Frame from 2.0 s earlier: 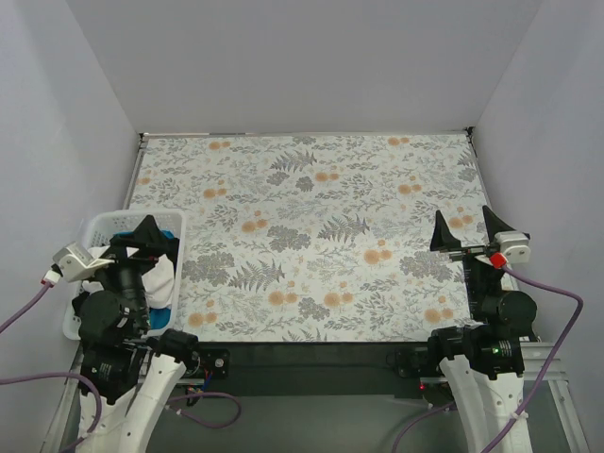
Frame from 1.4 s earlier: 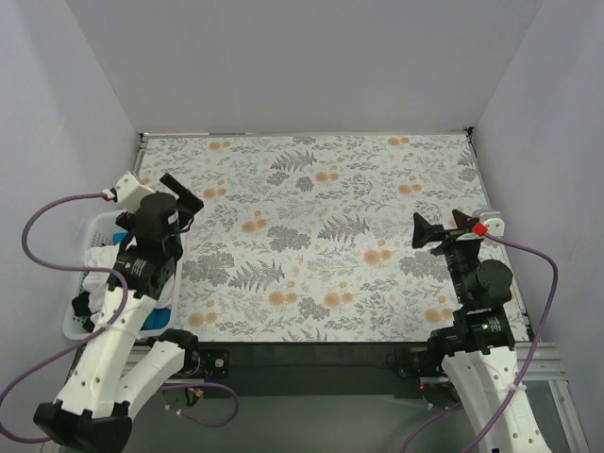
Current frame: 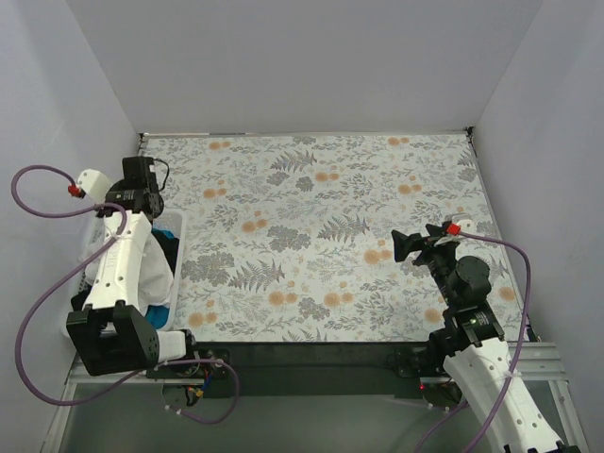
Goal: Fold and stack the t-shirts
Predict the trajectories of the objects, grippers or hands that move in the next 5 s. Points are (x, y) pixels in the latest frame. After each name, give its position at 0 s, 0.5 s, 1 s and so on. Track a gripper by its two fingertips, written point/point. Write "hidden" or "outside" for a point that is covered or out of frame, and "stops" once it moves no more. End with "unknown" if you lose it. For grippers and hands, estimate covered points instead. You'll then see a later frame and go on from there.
white t-shirt: (131, 260) (255, 152) (345, 223) (258, 169) (292, 197) (309, 210) (309, 210) (308, 212) (318, 219) (319, 228) (319, 228)
robot's left gripper: (120, 216)/(120, 216) (291, 123)/(291, 123) (289, 158)/(289, 158) (301, 140)/(308, 137) (330, 207)/(355, 199) (237, 193)/(247, 173) (240, 212)/(250, 195) (236, 210)/(236, 210) (223, 208)/(223, 208) (225, 234)/(225, 234) (223, 231)/(223, 231)
robot's right gripper: (394, 229)/(426, 224) (391, 226)/(423, 219) (383, 228)/(414, 218) (377, 233)/(406, 222) (375, 234)/(404, 224) (350, 235)/(373, 229) (348, 225)/(371, 221) (367, 216)/(367, 216) (399, 192)/(417, 192) (351, 249)/(368, 244) (330, 254)/(346, 247)

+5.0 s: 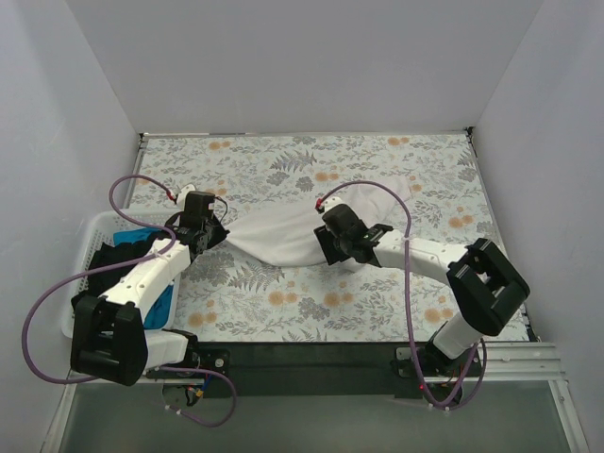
white t-shirt: (319, 228) (319, 227) (325, 192) (327, 214) (327, 216) (327, 216) (327, 219) (345, 222) stops
robot's left gripper: (223, 231)/(223, 231) (220, 229)/(220, 229) (214, 212)/(214, 212) (226, 228)/(226, 228) (225, 230)/(225, 230) (225, 230)/(225, 230) (224, 229)/(224, 229) (218, 227)/(223, 214) (244, 270)/(253, 248) (256, 271)/(264, 250) (264, 245)/(264, 245)
robot's right gripper: (328, 253)/(344, 245) (357, 253)/(357, 253) (421, 116)/(427, 117) (379, 205)/(394, 206) (368, 236)/(380, 239) (363, 239)/(377, 240) (367, 239)/(368, 239) (418, 191)/(418, 191) (414, 244)/(414, 244) stops

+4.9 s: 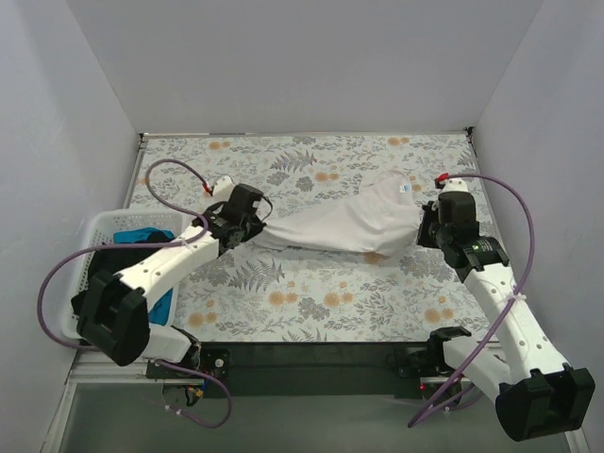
white t-shirt: (351, 222) (334, 232) (337, 248) (336, 247) (331, 235) (329, 235) (329, 235) (329, 235) (329, 235) (309, 196) (307, 197)
robot's left gripper: (256, 223)/(256, 223) (228, 262)/(232, 253) (247, 266)/(254, 252) (265, 249)/(268, 244) (248, 229)/(256, 213) (232, 265)/(239, 248) (233, 267)/(238, 253) (236, 261)/(239, 252) (233, 245)/(233, 245) (197, 130)/(197, 130) (148, 105)/(148, 105)
robot's right gripper: (420, 230)/(420, 230) (431, 235)/(431, 235) (424, 248)/(424, 248) (420, 254)/(420, 254) (408, 251)/(408, 251) (400, 257)/(400, 257) (399, 259)/(399, 259) (398, 260)/(398, 260) (402, 252)/(402, 252) (453, 155)/(453, 155) (503, 138)/(503, 138)

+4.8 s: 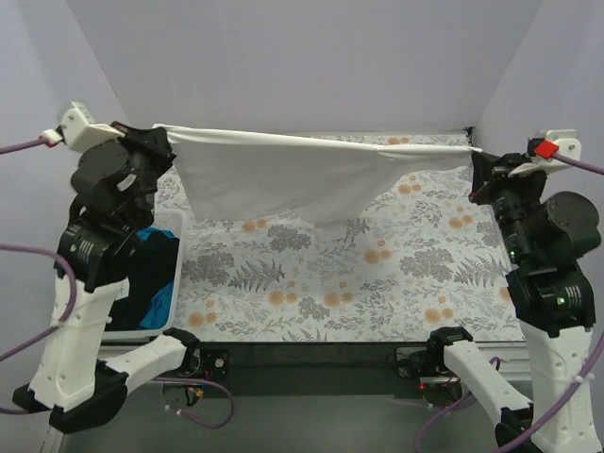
white t-shirt: (297, 175) (319, 223) (324, 240) (318, 235) (313, 218) (311, 222) (309, 230) stops
robot's left gripper: (162, 124)/(162, 124) (187, 102)/(187, 102) (235, 187)/(235, 187) (234, 173)/(234, 173) (230, 150)/(230, 150) (228, 158)/(228, 158) (223, 174)/(223, 174) (225, 192)/(225, 192) (224, 189)/(224, 189) (222, 192)/(222, 192) (216, 199)/(221, 184)
robot's right gripper: (477, 148)/(477, 148) (488, 120)/(488, 120) (407, 167)/(407, 167) (396, 156)/(396, 156) (395, 143)/(395, 143) (392, 156)/(392, 156) (394, 177)/(394, 177) (393, 209)/(393, 209) (391, 211)/(391, 211) (387, 221)/(387, 221) (393, 205)/(406, 211)

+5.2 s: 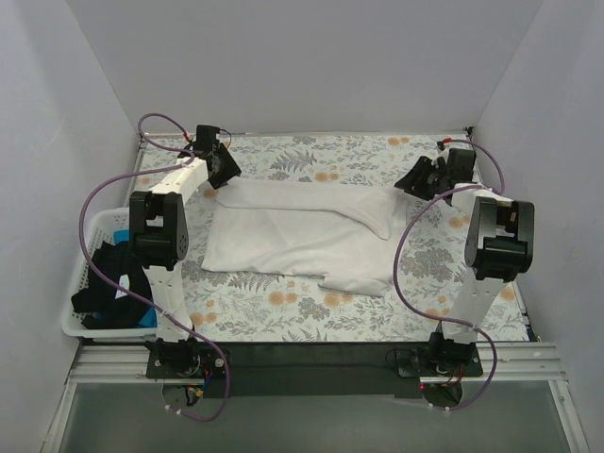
robot's left gripper: (231, 182)/(235, 171) (234, 189)/(237, 181) (232, 189)/(234, 181) (233, 191)/(238, 175) (227, 193)/(233, 175) (215, 236)/(223, 217) stops
robot's right gripper: (397, 183)/(406, 189) (394, 184)/(398, 186) (409, 183)/(409, 183) (405, 183)/(413, 188) (380, 198)/(390, 199) (350, 208)/(356, 205) (352, 209)/(353, 208) (361, 202)/(363, 201) (355, 204)/(358, 202) (350, 209)/(354, 206) (344, 212)/(348, 209)

